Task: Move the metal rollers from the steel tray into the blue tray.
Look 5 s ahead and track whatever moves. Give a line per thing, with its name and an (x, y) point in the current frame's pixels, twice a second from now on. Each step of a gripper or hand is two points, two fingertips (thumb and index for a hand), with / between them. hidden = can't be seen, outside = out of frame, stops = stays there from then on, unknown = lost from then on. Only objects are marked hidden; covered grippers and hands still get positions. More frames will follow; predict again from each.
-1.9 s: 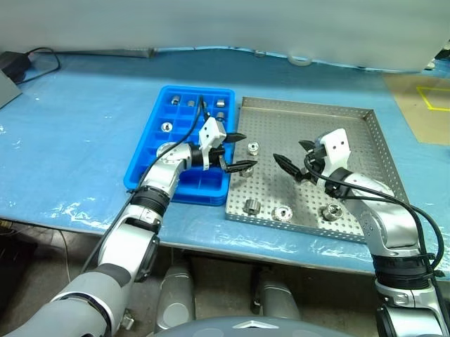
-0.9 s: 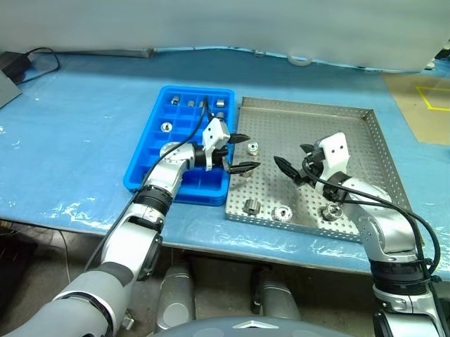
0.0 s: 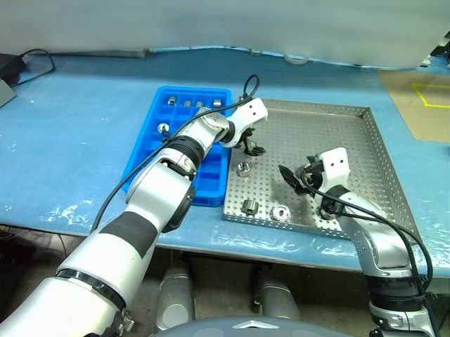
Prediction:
metal roller: (250, 147) (246, 146) (249, 133) (198, 111) (159, 135) hidden (135, 166) (130, 167) hidden hidden hidden
metal roller: (243, 169) (238, 169) (234, 168) (245, 170) (247, 170) (250, 171) (239, 171) (232, 170) (263, 143) (199, 91) hidden
metal roller: (302, 172) (298, 170) (295, 168) hidden (312, 174) (314, 174) (303, 171) (293, 168) (298, 169) hidden (314, 176)
metal roller: (187, 104) (180, 105) (175, 106) hidden (193, 103) (194, 105) (180, 108) (171, 110) (174, 110) hidden (192, 106)
metal roller: (200, 105) (193, 105) (187, 106) (201, 104) (205, 104) (206, 106) (192, 109) (183, 110) hidden hidden (204, 107)
metal roller: (250, 207) (246, 206) (242, 205) (252, 207) (254, 208) (256, 207) (247, 207) (241, 206) (243, 206) (252, 207) (255, 208)
metal roller: (328, 212) (322, 209) (317, 206) (328, 213) hidden hidden (321, 209) (317, 206) (320, 208) hidden hidden
metal roller: (281, 213) (275, 211) (272, 210) (282, 214) (285, 215) (286, 215) (277, 212) (271, 210) (274, 211) (283, 214) (285, 216)
blue compartment tray: (181, 145) (173, 145) (168, 146) (182, 144) (186, 143) (185, 146) (170, 150) (161, 151) (165, 151) (177, 149) (181, 148)
left gripper: (253, 131)/(265, 151) (247, 137)/(257, 150) (249, 129)/(257, 134) (195, 105)/(208, 106) (155, 131)/(167, 132) (159, 132)/(182, 133) (231, 145)/(243, 160) (231, 165)/(242, 175) (275, 142)/(276, 156) (198, 84)/(210, 88) (177, 112)/(191, 112)
right gripper: (279, 165)/(307, 157) (286, 166)/(315, 159) (289, 163)/(320, 158) (265, 155)/(292, 146) (248, 159)/(271, 147) (246, 161)/(270, 148) (278, 161)/(307, 153) (290, 162)/(321, 157) (280, 156)/(310, 151) (257, 153)/(283, 143) (253, 156)/(278, 146)

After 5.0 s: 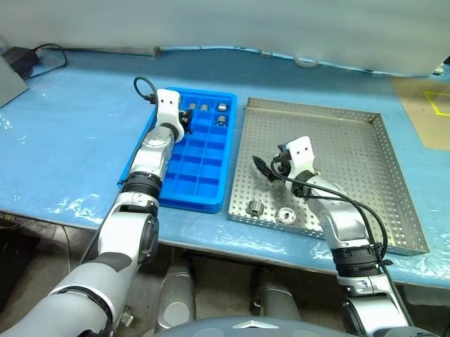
metal roller: hidden hidden (126, 171) (120, 174) (120, 174) (123, 173) (124, 173) (115, 178) (89, 194) (90, 193) hidden
metal roller: hidden hidden (154, 137) (148, 139) (148, 139) (150, 139) (152, 138) (143, 141) (115, 152) (115, 152) hidden
metal roller: (314, 176) hidden (287, 165) (282, 163) (281, 161) (283, 159) (285, 160) (276, 157) (257, 152) (257, 114) (202, 106)
metal roller: (192, 106) hidden (165, 112) (158, 113) (158, 113) (160, 113) (162, 112) (151, 114) (122, 123) (122, 123) hidden
metal roller: (204, 107) hidden (176, 112) (170, 113) (170, 113) (172, 113) (174, 112) (164, 114) (135, 121) (136, 121) hidden
metal roller: (255, 208) (256, 208) (241, 206) (234, 206) (234, 206) (236, 207) (237, 207) (231, 206) (214, 206) (214, 204) (254, 209)
metal roller: hidden (335, 217) (318, 205) (310, 201) (310, 200) (312, 202) (313, 202) (306, 198) (284, 187) (284, 185) hidden
metal roller: (285, 216) (287, 217) (271, 211) (263, 209) (263, 209) (265, 210) (266, 210) (260, 209) (243, 204) (243, 201) (285, 214)
blue compartment tray: (181, 148) (183, 148) (160, 152) (148, 155) (149, 156) (151, 156) (152, 155) (143, 159) (120, 171) (120, 170) (176, 150)
left gripper: (177, 112)/(191, 112) (232, 89)/(252, 101) (287, 131)/(300, 154) (274, 149)/(291, 164) (267, 151)/(286, 163) (264, 149)/(284, 161) (263, 149)/(282, 162) (266, 147)/(284, 162) (256, 147)/(269, 150) (276, 105)/(282, 107) (210, 88)/(223, 91)
right gripper: (253, 156)/(278, 146) (275, 147)/(303, 141) (318, 155)/(354, 155) (324, 160)/(362, 163) (314, 161)/(349, 162) (304, 162)/(338, 160) (304, 163)/(339, 162) (316, 168)/(353, 173) (321, 171)/(359, 176) (290, 147)/(323, 146) (255, 147)/(283, 140)

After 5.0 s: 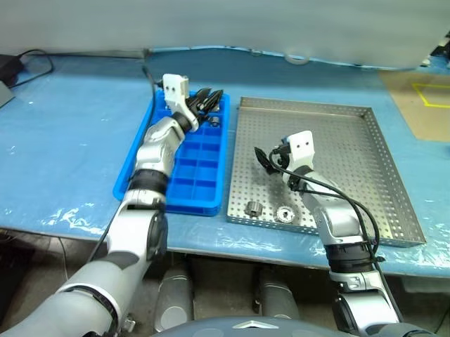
metal roller: (202, 106) (184, 150) (197, 156) (207, 150) (208, 148) (197, 145) (172, 151) (171, 154) (189, 144) (197, 140) (208, 131)
metal roller: hidden (191, 107) (189, 107) (190, 105) (189, 105) (188, 101) (193, 84) hidden hidden hidden hidden
metal roller: hidden (203, 108) (201, 108) (202, 106) (201, 105) hidden (206, 84) hidden hidden hidden hidden
blue compartment tray: (176, 150) (181, 149) (178, 149) (183, 145) (183, 145) (181, 146) (184, 146) (187, 145) (188, 145) (179, 146) (182, 146)
left gripper: (210, 88)/(223, 91) (180, 139)/(196, 142) (190, 144)/(211, 146) (200, 140)/(223, 141) (205, 136)/(223, 139) (196, 130)/(211, 134) (171, 132)/(185, 137) (167, 137)/(183, 140) (186, 127)/(207, 133) (191, 123)/(214, 128) (213, 104)/(222, 105)
right gripper: (255, 147)/(283, 140) (247, 149)/(272, 140) (253, 151)/(279, 142) (262, 152)/(290, 144) (269, 152)/(297, 146) (256, 152)/(283, 145) (241, 155)/(265, 144) (238, 159)/(263, 147) (243, 158)/(267, 148) (258, 158)/(283, 150) (238, 131)/(246, 127)
human hand: outside outside (264, 82)/(257, 77) (216, 102)/(212, 103) (199, 107)/(197, 102) (192, 104)/(191, 98) (195, 88)/(195, 82) (377, 133)/(372, 119) outside outside outside

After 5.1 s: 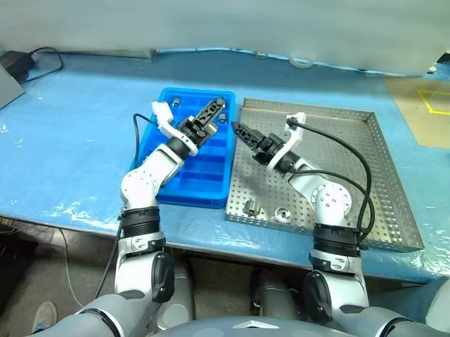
metal roller: hidden (153, 158) (152, 158) (159, 156) (169, 152) (169, 151) hidden hidden hidden (160, 154) hidden
metal roller: hidden (179, 129) hidden (186, 128) (198, 126) (197, 126) hidden hidden (179, 129) (187, 127) hidden
metal roller: (210, 128) (227, 131) (227, 136) (205, 144) (199, 147) (207, 162) (199, 164) (191, 165) (194, 165) (199, 165) (192, 166)
metal roller: hidden hidden (307, 164) (314, 167) (322, 168) (320, 169) hidden (296, 163) (266, 145) (223, 122) (213, 127)
metal roller: hidden hidden hidden (268, 55) (221, 113) (221, 116) (209, 116) hidden hidden (208, 116) (201, 116)
metal roller: (252, 208) (251, 208) (250, 207) (255, 209) (263, 209) (262, 207) (254, 206) (247, 204) (249, 206) (253, 208) (248, 207)
metal roller: hidden hidden hidden (340, 218) (346, 224) (344, 220) hidden (324, 209) (322, 209) hidden hidden
blue compartment tray: (184, 145) (182, 145) (181, 145) (189, 145) (200, 144) (200, 144) (187, 145) (178, 146) (183, 145) (188, 145) (180, 146)
left gripper: (219, 99)/(224, 100) (245, 108)/(250, 109) (229, 99)/(235, 100) (139, 63)/(143, 60) (119, 74)/(124, 70) (153, 71)/(159, 68) (200, 86)/(219, 84) (222, 97)/(241, 103) (184, 101)/(204, 101) (134, 100)/(155, 90) (159, 96)/(180, 88)
right gripper: (232, 124)/(236, 121) (223, 132)/(227, 128) (221, 134)/(226, 129) (196, 143)/(201, 138) (188, 148)/(197, 140) (198, 141)/(217, 128) (252, 150)/(268, 144) (283, 153)/(296, 146) (255, 145)/(267, 139) (219, 124)/(231, 115) (222, 128)/(234, 119)
human hand: outside (304, 166)/(297, 154) outside (270, 60)/(262, 53) (227, 115)/(218, 110) (271, 114)/(262, 109) outside outside outside outside outside

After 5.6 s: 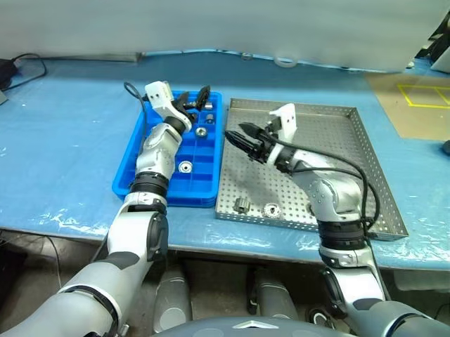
metal roller: hidden hidden (165, 152) (168, 152) hidden hidden hidden (160, 152) (159, 152) (142, 159) (144, 159)
metal roller: hidden hidden (193, 126) (197, 126) hidden hidden hidden (189, 126) (188, 127) (169, 130) (171, 130)
metal roller: (185, 167) (194, 166) (205, 164) (207, 164) (197, 165) (197, 163) (197, 161) (200, 159) (201, 160) (187, 162) (188, 162)
metal roller: (201, 132) (214, 131) (231, 131) (229, 133) (221, 132) (223, 132) (224, 131) hidden (227, 131) (210, 132) (212, 132)
metal roller: (193, 117) (203, 117) (217, 116) (218, 116) (207, 117) (209, 116) (210, 116) (213, 116) (217, 116) hidden hidden
metal roller: (242, 205) (249, 206) (259, 209) (260, 210) (252, 208) (240, 182) (224, 150) (218, 135) (223, 146) (207, 147) (209, 148)
metal roller: (315, 209) hidden hidden (339, 223) (330, 216) hidden hidden hidden hidden (321, 209) (323, 209)
metal roller: (271, 211) (280, 213) (290, 217) (291, 219) (283, 215) (284, 216) (284, 216) (286, 217) (286, 216) (274, 212) (275, 213)
blue compartment tray: (171, 147) (182, 145) (196, 144) (197, 144) (185, 145) (187, 144) (189, 144) (192, 144) (191, 144) (170, 146) (173, 147)
left gripper: (188, 91)/(209, 86) (154, 100)/(175, 92) (127, 106)/(147, 95) (155, 102)/(175, 93) (183, 97)/(202, 93) (165, 97)/(184, 92) (140, 97)/(161, 89) (130, 100)/(151, 91) (163, 101)/(183, 94) (204, 96)/(224, 92) (201, 96)/(221, 93)
right gripper: (225, 132)/(238, 124) (216, 127)/(221, 112) (228, 133)/(231, 107) (238, 141)/(243, 135) (242, 201)/(247, 187) (230, 186)/(238, 169) (215, 155)/(224, 143) (210, 138)/(223, 127) (236, 143)/(251, 132) (284, 187)/(302, 176) (306, 208)/(322, 197)

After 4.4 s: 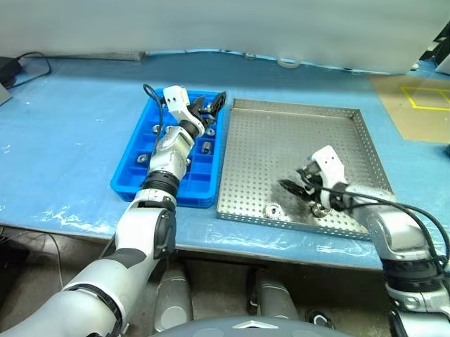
metal roller: (142, 159) (144, 159) (145, 159) hidden hidden (179, 147) hidden (149, 163) (147, 163) (159, 159) (165, 157)
metal roller: (169, 130) (171, 130) hidden (180, 128) (192, 127) (204, 125) hidden (176, 131) hidden (187, 128) (191, 128)
metal roller: (186, 162) (188, 162) (189, 163) (194, 162) (204, 159) (215, 157) (205, 162) (193, 167) (189, 167) (196, 165) (201, 164)
metal roller: (210, 132) (212, 132) (214, 133) (220, 132) (231, 132) (243, 133) (233, 134) (219, 135) (215, 135) (224, 134) (230, 134)
metal roller: hidden hidden hidden (204, 117) (216, 117) (229, 117) (218, 118) hidden hidden (212, 118) (214, 118)
metal roller: (206, 147) (208, 148) (210, 149) (214, 147) hidden hidden (226, 149) (216, 149) (213, 150) (221, 148) (227, 149)
metal roller: (321, 209) (323, 209) (311, 198) (250, 154) (225, 161) (201, 168) hidden hidden hidden (174, 178) (176, 177)
metal roller: (274, 211) (275, 213) (276, 214) (281, 215) (287, 219) (294, 222) (290, 220) (279, 215) (273, 210) (233, 167) (221, 185)
blue compartment tray: (169, 146) (173, 146) (175, 147) (181, 146) (194, 145) (207, 144) (195, 146) (180, 148) (176, 148) (186, 147) (191, 146)
left gripper: (205, 95)/(224, 92) (202, 96)/(222, 93) (190, 97)/(210, 93) (158, 100)/(178, 94) (149, 104)/(170, 97) (139, 107)/(162, 100) (181, 101)/(202, 97) (207, 101)/(228, 98) (202, 100)/(223, 98) (169, 101)/(189, 95) (161, 100)/(182, 94)
right gripper: (278, 181)/(297, 170) (303, 206)/(319, 195) (300, 203)/(314, 193) (239, 157)/(249, 147) (222, 160)/(234, 148) (205, 164)/(220, 149) (241, 183)/(256, 169) (269, 208)/(281, 193) (268, 206)/(274, 197) (228, 161)/(232, 154) (206, 161)/(217, 147)

